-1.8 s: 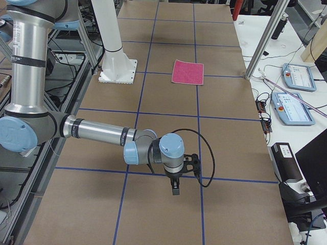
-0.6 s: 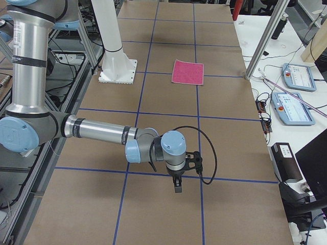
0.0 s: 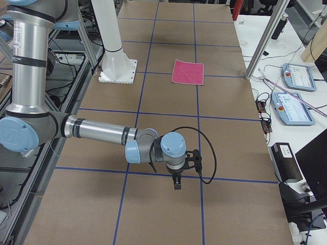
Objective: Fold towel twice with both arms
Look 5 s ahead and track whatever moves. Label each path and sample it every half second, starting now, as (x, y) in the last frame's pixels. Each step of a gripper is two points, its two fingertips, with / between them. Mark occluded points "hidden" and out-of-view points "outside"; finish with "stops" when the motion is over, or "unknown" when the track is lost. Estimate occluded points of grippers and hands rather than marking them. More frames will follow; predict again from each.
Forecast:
robot's left gripper: outside outside (192, 10)/(190, 13) (192, 21)/(193, 24) (188, 35)/(192, 38) (183, 45)/(187, 48) (177, 53)/(182, 55) (176, 56)/(180, 58) (175, 59)/(177, 61) stops
robot's right gripper: (176, 165)/(178, 184) (178, 158)/(180, 176) (183, 138)/(184, 154) (188, 115)/(188, 129) (191, 94)/(188, 107) (190, 79)/(185, 90) (186, 75)/(180, 85) (184, 73)/(178, 84) stops

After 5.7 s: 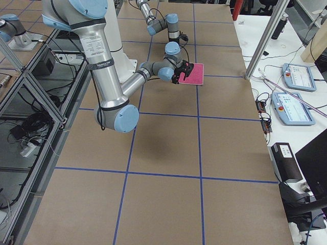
robot's right gripper: (184, 73)/(178, 83) (183, 73)/(177, 83) (178, 75)/(172, 84) (175, 75)/(168, 83) (175, 77)/(169, 83) (175, 78)/(170, 83) (175, 78)/(170, 83) (175, 78)/(171, 82) stops

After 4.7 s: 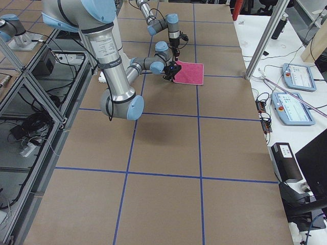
pink and grey towel: (188, 72) (188, 72) (188, 72) (189, 73) (189, 73) (190, 74) (191, 74) (193, 74) stops
robot's left gripper: (176, 60)/(176, 60) (176, 60)/(176, 60) (176, 60)/(176, 60) (176, 58)/(176, 58) (179, 56)/(179, 56) (185, 57)/(185, 57) (189, 57)/(189, 57) (192, 58)/(192, 58) (194, 59)/(194, 59) (196, 60)/(196, 60) (197, 60)/(197, 60)
robot's right gripper: (174, 79)/(172, 81) (173, 80)/(173, 80) (174, 77)/(174, 77) (174, 74)/(174, 74) (176, 75)/(176, 75) (181, 78)/(181, 78) (187, 79)/(187, 79) (191, 79)/(191, 79) (194, 79)/(194, 79) stops

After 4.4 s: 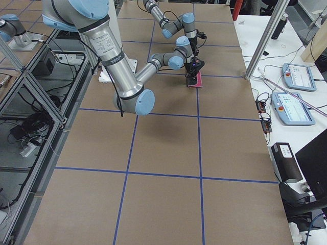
robot's left gripper: (195, 60)/(195, 60) (196, 60)/(196, 60) (197, 61)/(197, 61) (198, 61)/(198, 61) (201, 61)/(201, 62) (204, 59)/(206, 60) (203, 57)/(208, 60) (197, 57)/(202, 60) (193, 57)/(198, 60) (189, 61)/(193, 64) (189, 63)/(192, 65)
robot's right gripper: (196, 80)/(196, 80) (196, 80)/(196, 80) (197, 80)/(197, 80) (198, 80)/(198, 80) (202, 78)/(198, 82) (204, 77)/(198, 83) (204, 76)/(197, 84) (205, 82)/(200, 91) (207, 89)/(206, 99) (209, 95)/(210, 106) (209, 95)/(210, 106)

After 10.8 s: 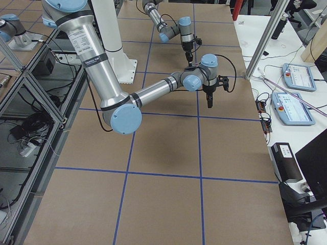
robot's left gripper: (191, 67)/(191, 67) (193, 71)/(193, 71) (193, 73)/(193, 73) (196, 73)/(196, 73) (198, 74)/(198, 74) (199, 76)/(200, 76) (199, 77)/(199, 77) (198, 78)/(198, 78) (197, 77)/(199, 79) (198, 70)/(201, 75) (200, 55)/(202, 62)

